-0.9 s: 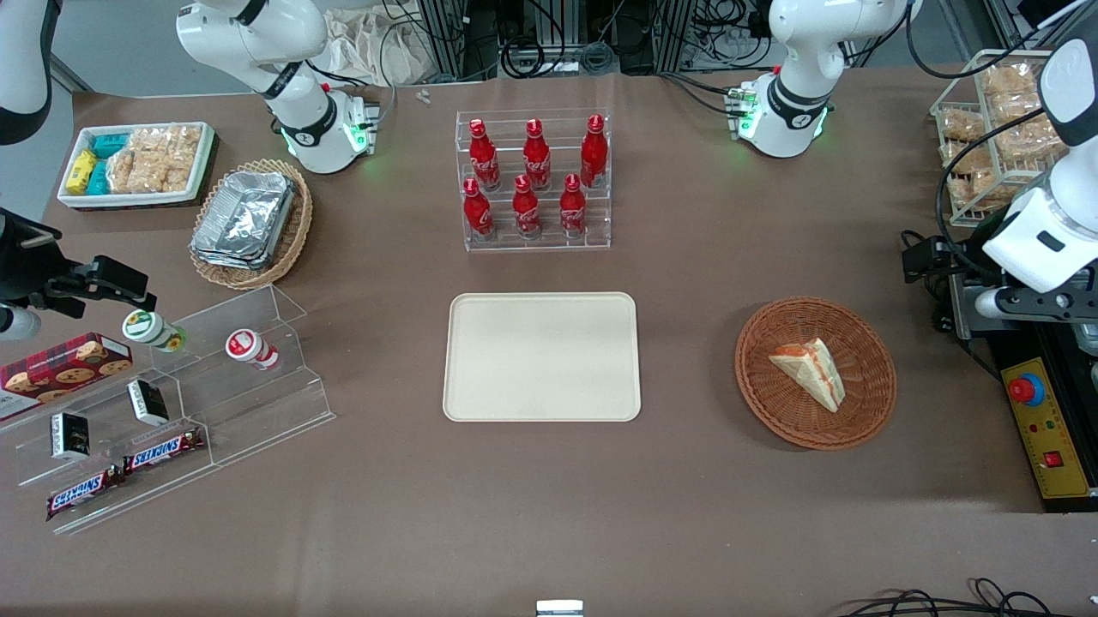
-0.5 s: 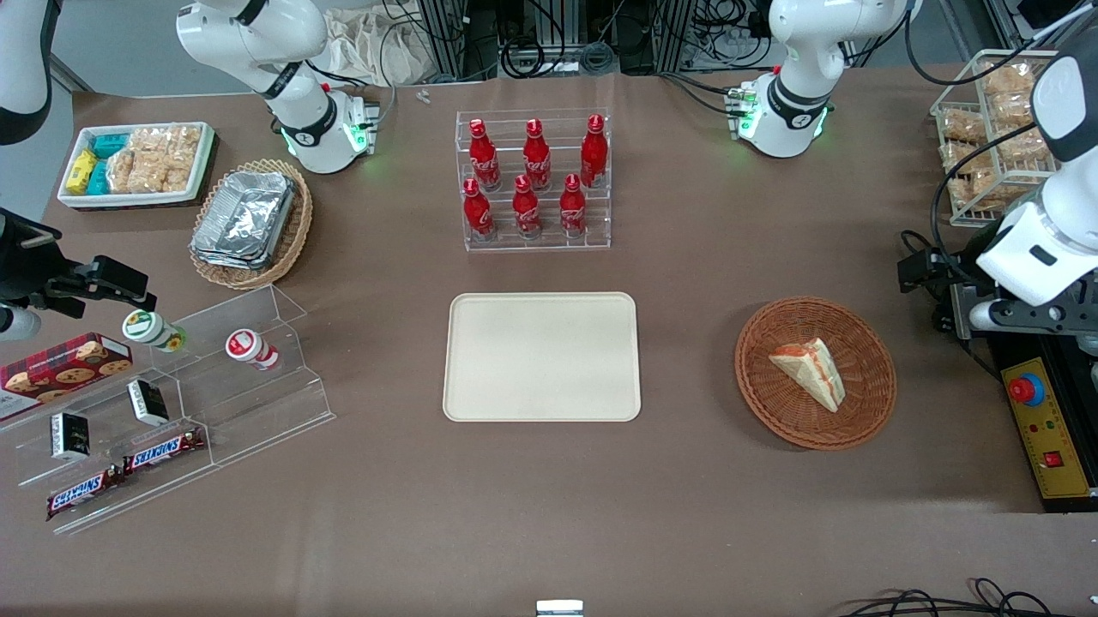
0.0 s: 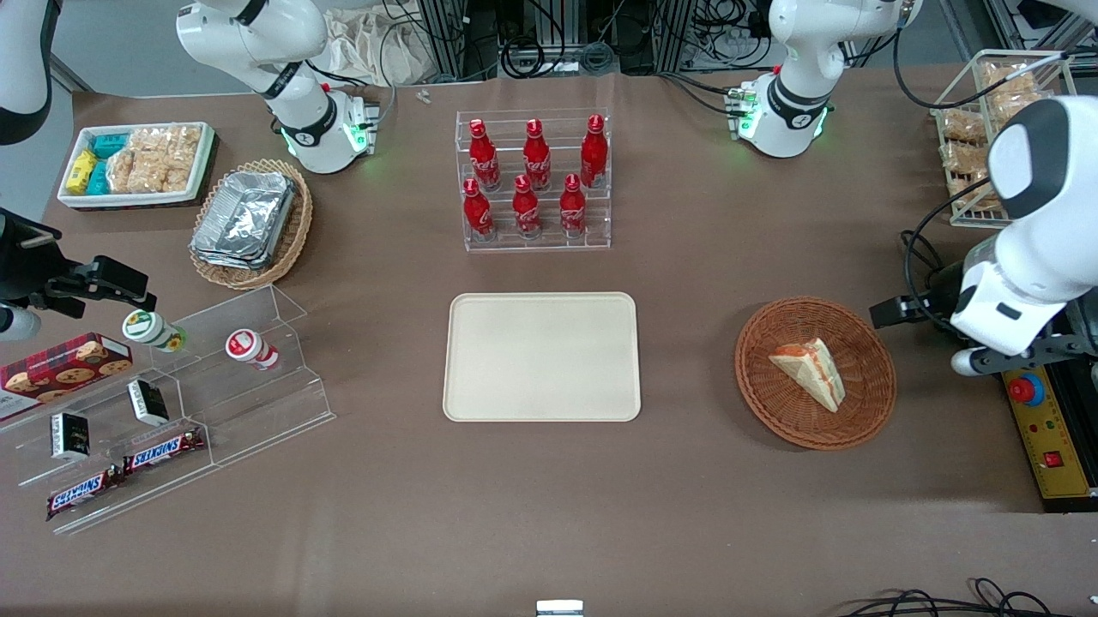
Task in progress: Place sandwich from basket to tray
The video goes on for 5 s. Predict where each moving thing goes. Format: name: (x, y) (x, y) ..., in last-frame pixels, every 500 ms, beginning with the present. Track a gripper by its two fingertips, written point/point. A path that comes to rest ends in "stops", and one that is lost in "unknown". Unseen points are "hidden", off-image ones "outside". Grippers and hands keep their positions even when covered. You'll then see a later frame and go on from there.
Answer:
gripper: (878, 330)/(937, 320) (846, 351)/(893, 332) (825, 361)/(863, 334) (811, 363)/(846, 337) (808, 361)/(843, 335) (827, 363)/(866, 337) (863, 324)/(919, 311) (867, 333)/(924, 320) (813, 386)/(849, 357) (808, 381)/(840, 349) (799, 376)/(831, 347)

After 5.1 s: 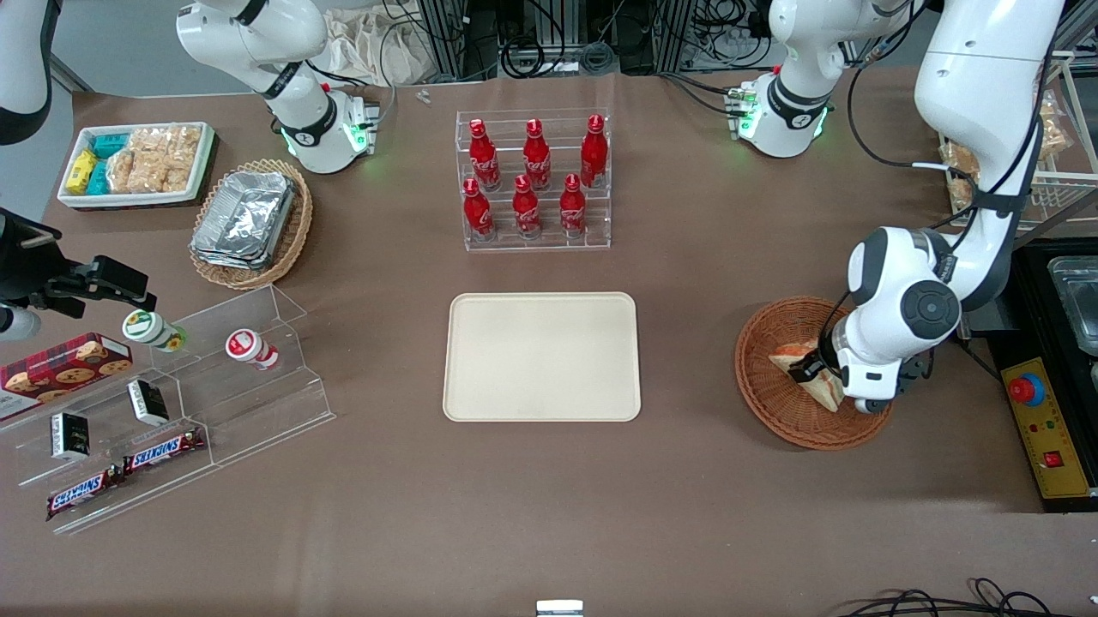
triangular sandwich: (812, 370) (815, 375) (834, 367) (850, 338) (758, 341) hidden hidden hidden hidden hidden (618, 346)
gripper: (800, 375)/(829, 348) (811, 374)/(820, 365) (834, 367)/(842, 360) (854, 334)/(866, 327) (727, 336)/(739, 333) (638, 331)/(648, 331) (616, 331)/(625, 331) (606, 337)/(633, 338) (638, 349)/(689, 344) (725, 342)/(782, 326) (822, 308)/(884, 292)

